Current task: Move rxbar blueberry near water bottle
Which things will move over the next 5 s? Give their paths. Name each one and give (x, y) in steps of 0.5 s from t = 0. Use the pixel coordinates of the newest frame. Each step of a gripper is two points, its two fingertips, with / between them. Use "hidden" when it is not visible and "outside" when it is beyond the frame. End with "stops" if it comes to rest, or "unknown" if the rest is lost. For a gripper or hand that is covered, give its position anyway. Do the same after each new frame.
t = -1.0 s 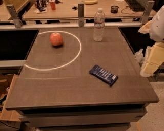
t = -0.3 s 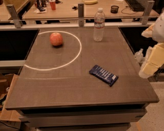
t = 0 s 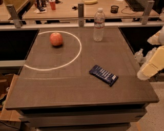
robot gripper: (139, 77)/(148, 41) (132, 83)/(149, 49) (125, 87)/(146, 56) (117, 89)/(138, 57) (110, 92)/(132, 59) (102, 94)/(125, 59) (95, 94)/(118, 61) (93, 92)/(115, 61) (90, 89)/(112, 61) (92, 88)/(111, 62) (93, 88)/(111, 63)

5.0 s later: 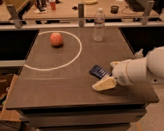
dark blue RXBAR snack bar: (104, 75) (104, 75) (104, 74) (103, 69) (105, 62) (109, 57) (112, 54) (119, 51) (126, 47) (125, 42) (118, 39)
robot gripper: (93, 88)/(111, 63) (95, 83)/(105, 67) (97, 75)/(104, 67) (96, 70)/(103, 62) (97, 63)/(104, 55) (102, 59)/(109, 50) (105, 56)/(112, 47) (111, 52)/(119, 44) (118, 49)/(126, 41) (117, 44)/(125, 37) (110, 40)/(119, 34)

